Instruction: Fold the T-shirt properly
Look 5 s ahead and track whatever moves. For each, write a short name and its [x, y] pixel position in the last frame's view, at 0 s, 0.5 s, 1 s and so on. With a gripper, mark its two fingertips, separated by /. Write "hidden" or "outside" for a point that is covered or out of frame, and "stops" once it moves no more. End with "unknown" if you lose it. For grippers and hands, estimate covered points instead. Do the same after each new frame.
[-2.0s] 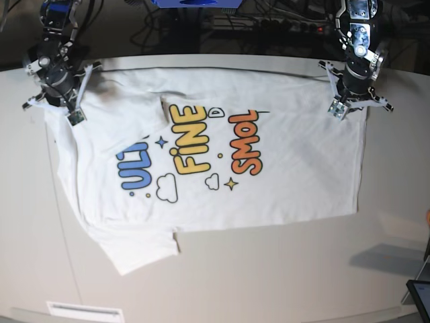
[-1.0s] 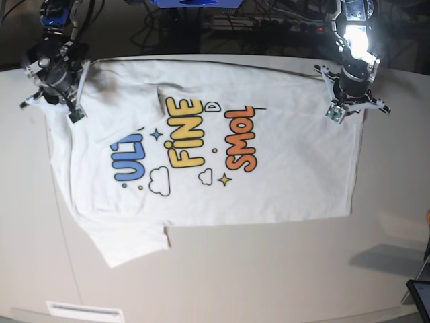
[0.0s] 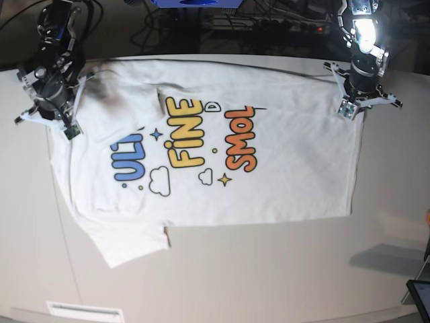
robot's left gripper: [354, 106]/[354, 106] [384, 162]/[384, 162] [396, 173]/[393, 172] [401, 172]/[394, 171] [401, 169]/[394, 168] [401, 166]/[395, 165] [401, 166]/[395, 165] [401, 167]/[395, 166] [397, 180]/[377, 179] [383, 195]/[364, 198] [370, 202]/[349, 208]
robot's right gripper: [62, 114]/[59, 116] [43, 198]/[40, 199] [79, 221]/[44, 234] [79, 219]/[52, 214] [82, 217]/[57, 210] [82, 211]/[55, 206] [96, 215]/[70, 210] [94, 210]/[84, 209] [90, 208]/[89, 208] stops

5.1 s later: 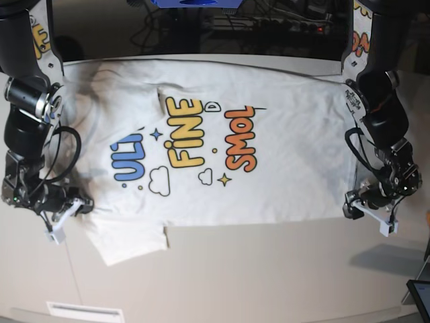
white printed T-shirt: [200, 149] [200, 149] [200, 149] [200, 149] [201, 149] [202, 150] [200, 152] [200, 151] [200, 148] [200, 144] [200, 139]
robot's left gripper: [366, 205]/[345, 211] [362, 201]/[341, 207] [347, 206]/[325, 210] [339, 208]/[329, 209] [335, 207]/[334, 207] [340, 204]/[339, 204] [345, 211]/[343, 210] [351, 203]/[349, 203] [353, 198]/[352, 197] [355, 195]/[354, 194] [354, 183]/[353, 183]
robot's right gripper: [90, 208]/[89, 208] [90, 208]/[89, 208] [90, 207]/[89, 207] [90, 207]/[89, 206] [93, 207]/[92, 207] [94, 212]/[93, 212] [89, 218]/[88, 218] [85, 214]/[84, 214] [83, 214]/[82, 214] [83, 206]/[82, 206] [77, 200]/[76, 200]

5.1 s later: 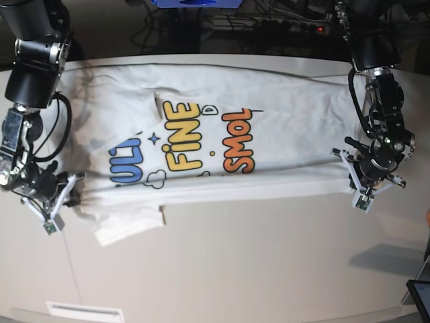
white printed T-shirt: [200, 138] [199, 132] [199, 128] [198, 123] stops
robot's left gripper: [353, 181]/[352, 180] [351, 167]/[350, 167] [351, 155]/[349, 154] [352, 141]/[351, 140] [351, 137]/[350, 137] [373, 143]/[362, 133] [408, 155]/[391, 145] [408, 139]/[390, 132] [414, 137]/[396, 131] stops
robot's right gripper: [76, 201]/[75, 202] [78, 184]/[77, 184] [81, 169]/[80, 170] [83, 168]/[82, 168] [84, 168]/[82, 168] [91, 166]/[74, 171] [74, 179]/[51, 186] [116, 218]/[95, 227] [116, 227]/[97, 232] [124, 220]/[101, 225] [128, 219]/[114, 221]

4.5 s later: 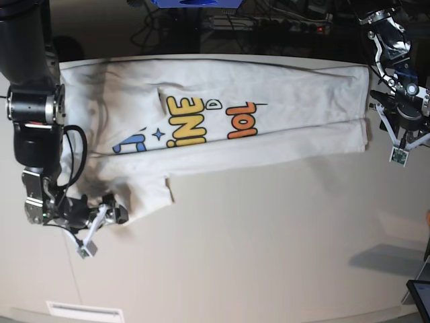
white printed T-shirt: [199, 121] [199, 121] [200, 121] [200, 120] [200, 120] [201, 118] [203, 116] [204, 114] stops
robot's left gripper: [413, 137]/[395, 130] [413, 137]/[395, 131] [413, 137]/[396, 131] [414, 139]/[396, 132] [414, 139]/[396, 132] [414, 139]/[396, 132] [415, 139]/[397, 132] [411, 141]/[393, 133] [402, 142]/[385, 134] [401, 136]/[384, 128] [401, 140]/[384, 133]
robot's right gripper: [124, 220]/[101, 225] [128, 219]/[114, 221] [122, 217]/[121, 217] [119, 214]/[118, 215] [101, 197]/[101, 197] [95, 180]/[94, 180] [94, 152]/[93, 152] [94, 131]/[93, 131] [94, 116]/[93, 116] [94, 108]/[94, 108] [83, 101]/[82, 101]

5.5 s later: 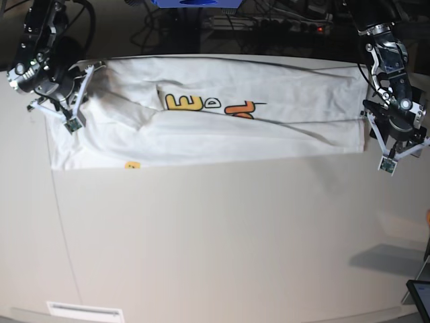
robot's left gripper: [401, 145]/[384, 138] [385, 167]/[367, 160] [353, 161]/[349, 159] [378, 181]/[367, 171] [365, 175]/[351, 161] [374, 142]/[358, 137] [338, 131]/[323, 130] [341, 125]/[322, 129] [331, 132]/[315, 137] [317, 148]/[304, 153] [354, 179]/[332, 173]
robot's right gripper: [83, 99]/[82, 99] [67, 94]/[40, 103] [42, 117]/[15, 122] [43, 116]/[16, 121] [44, 112]/[17, 117] [45, 109]/[18, 114] [49, 108]/[22, 113] [49, 108]/[22, 113] [72, 113]/[45, 122] stops

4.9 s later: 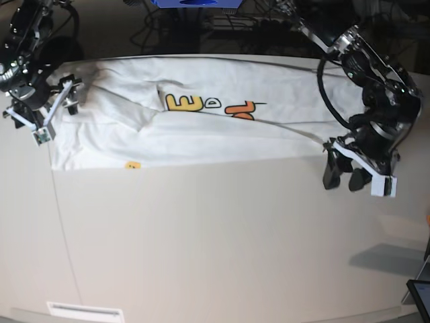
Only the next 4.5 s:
robot's left gripper: [343, 178]/[321, 176] [350, 172]/[335, 152] [340, 159]/[332, 136] [325, 149]/[319, 126] [328, 143]/[325, 130] [316, 149]/[312, 137] [313, 142]/[310, 130] [310, 138]/[310, 137] [306, 122]/[306, 121] [317, 100]/[317, 99]

